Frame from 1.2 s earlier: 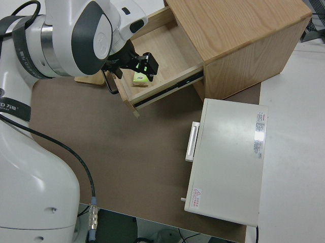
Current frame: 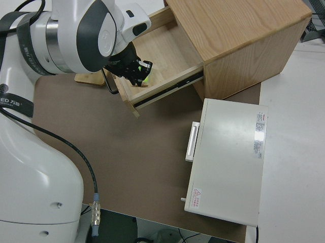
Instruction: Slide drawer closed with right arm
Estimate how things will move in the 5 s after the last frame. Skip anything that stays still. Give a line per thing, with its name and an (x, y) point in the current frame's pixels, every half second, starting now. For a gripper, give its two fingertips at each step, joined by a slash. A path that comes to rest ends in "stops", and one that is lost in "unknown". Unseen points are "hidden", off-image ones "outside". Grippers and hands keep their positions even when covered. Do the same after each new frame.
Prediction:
wooden drawer with black handle: (151, 61) (151, 61) (151, 61) (151, 61) (151, 61) (151, 61) (151, 61) (153, 60) (159, 57) (169, 51) (178, 47)
small green tissue pack: (142, 74) (142, 74) (142, 74) (142, 74) (142, 74) (142, 74) (142, 74) (144, 74) (152, 69) (167, 62) (181, 56)
robot's right gripper: (141, 84)/(136, 83) (127, 88)/(126, 88) (101, 92)/(101, 92) (82, 97)/(82, 97) (83, 101)/(83, 101) (88, 98)/(88, 98) (98, 94)/(98, 94) (104, 86)/(104, 86) (113, 78)/(113, 78) (130, 72)/(130, 72) (145, 64)/(145, 64)

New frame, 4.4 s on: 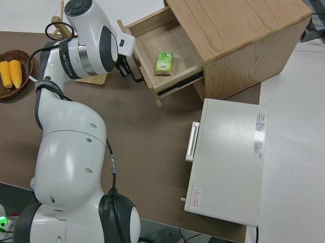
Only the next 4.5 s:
wooden drawer with black handle: (168, 52) (176, 48) (185, 44) (190, 42) (193, 41) (195, 39) stops
small green tissue pack: (165, 63) (178, 57) (192, 51) hidden hidden hidden hidden hidden hidden hidden
robot's right gripper: (126, 73)/(126, 73) (143, 65)/(142, 65) (155, 58)/(155, 58) (172, 54)/(172, 54) (174, 55)/(174, 54) (169, 53)/(168, 51) (151, 67)/(140, 59) (160, 73)/(135, 71) (155, 83)/(127, 82) (152, 84)/(124, 83)

